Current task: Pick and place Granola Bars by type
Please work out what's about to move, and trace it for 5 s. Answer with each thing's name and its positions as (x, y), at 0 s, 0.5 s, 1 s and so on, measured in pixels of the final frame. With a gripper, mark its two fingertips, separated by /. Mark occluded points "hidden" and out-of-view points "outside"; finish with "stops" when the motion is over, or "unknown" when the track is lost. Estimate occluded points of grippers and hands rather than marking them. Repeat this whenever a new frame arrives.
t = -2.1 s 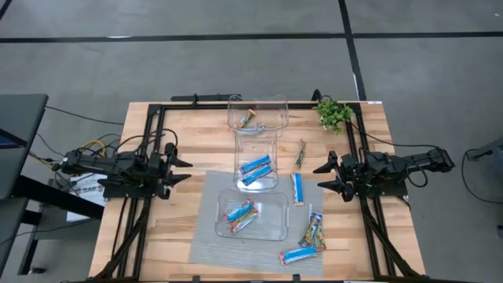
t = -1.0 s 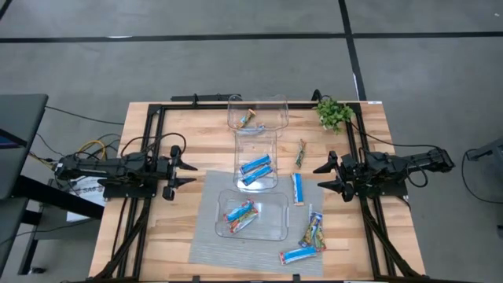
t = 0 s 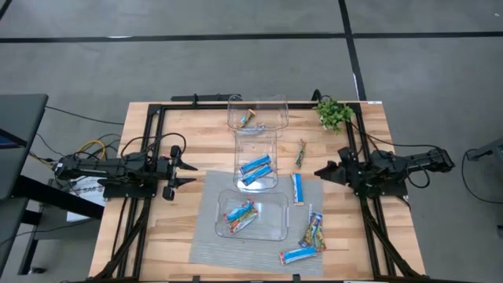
green and brown granola bar: (301, 154) (301, 154) (301, 154) (301, 154) (301, 154) (301, 154) (301, 154) (301, 154) (301, 154) (300, 149) (294, 121)
robot's right gripper: (320, 177)/(315, 174) (316, 168)/(315, 166) (303, 151)/(311, 147) (290, 147)/(300, 142) (298, 150)/(310, 146) (297, 150)/(308, 149) (298, 150)/(309, 150) (291, 155)/(302, 154) (296, 156)/(299, 155) (294, 151)/(296, 151) (289, 126)/(292, 126)

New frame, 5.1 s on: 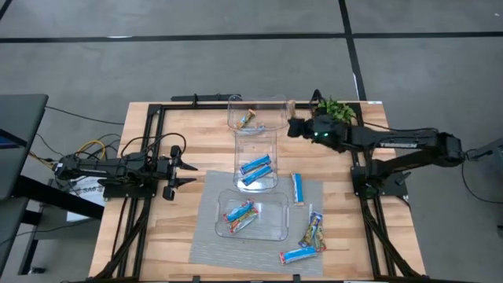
green and brown granola bar: (292, 115) (283, 109) (271, 107) (258, 109) (260, 113) (266, 119) stops
robot's right gripper: (289, 120)/(291, 120) (285, 115)/(287, 114) (264, 109)/(266, 107) (259, 112)/(260, 109) (261, 109)/(262, 106) (262, 112)/(266, 102) (265, 112)/(271, 102) (279, 107)/(289, 100) (299, 114)/(310, 111) (300, 141)/(312, 138) (300, 187)/(311, 184)

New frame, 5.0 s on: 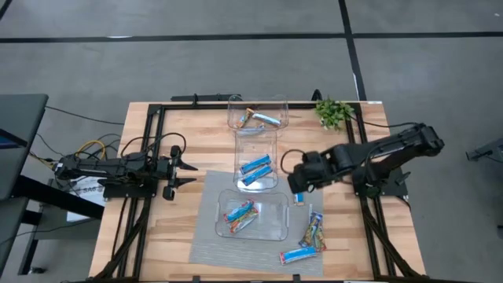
robot's right gripper: (300, 187)/(311, 184) (296, 191)/(307, 187) (293, 190)/(304, 186) (292, 186)/(303, 183) (291, 189)/(301, 185) (289, 189)/(300, 186) (291, 181)/(302, 178) (294, 182)/(305, 179) (289, 186)/(300, 184) (293, 187)/(300, 185) (295, 186)/(297, 186)

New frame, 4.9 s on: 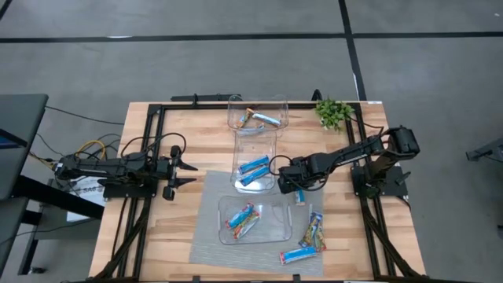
light blue granola bar: (299, 189) (297, 179) (293, 154) (287, 123) (283, 110) (271, 105) (265, 104) (263, 113) (260, 122) stops
robot's right gripper: (295, 186)/(298, 186) (293, 182)/(295, 181) (292, 152)/(295, 151) (282, 120)/(285, 119) (282, 108)/(284, 106) (268, 103)/(270, 100) (261, 102)/(262, 99) (262, 117)/(262, 114) (263, 117)/(264, 111) (265, 117)/(267, 107) (283, 118)/(289, 111)

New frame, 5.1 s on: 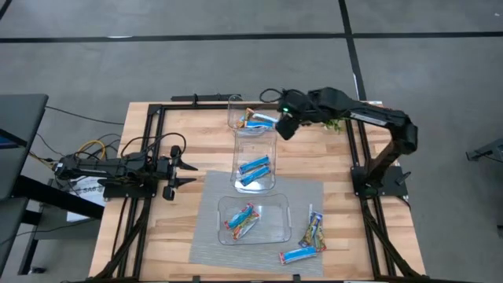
dark blue and yellow granola bar: (310, 230) (310, 230) (310, 230) (310, 230) hidden hidden hidden (310, 230) (310, 230) (311, 228) (311, 219)
robot's right gripper: (289, 121)/(296, 114) (305, 148)/(314, 145) (306, 170)/(316, 168) (310, 195)/(320, 191) (315, 221)/(325, 218) (304, 226)/(314, 226) (311, 231)/(320, 232) (307, 230)/(316, 231) (308, 231)/(317, 231) (309, 230)/(316, 230) (312, 230)/(312, 230)

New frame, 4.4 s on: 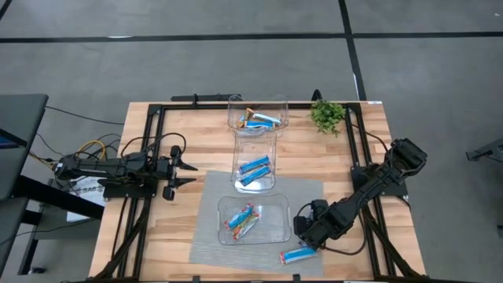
dark blue and yellow granola bar: (310, 230) (311, 221) (311, 212) (305, 200) (289, 182) (273, 165) (263, 154) (263, 155) stops
robot's right gripper: (308, 230)/(316, 230) (312, 230)/(313, 230) (310, 223)/(311, 223) (308, 197)/(308, 197) (288, 177)/(288, 177) (269, 159)/(269, 159) (264, 156)/(264, 156) (264, 152)/(264, 152) (263, 154)/(265, 153) (262, 161)/(265, 158) (277, 189)/(278, 185)

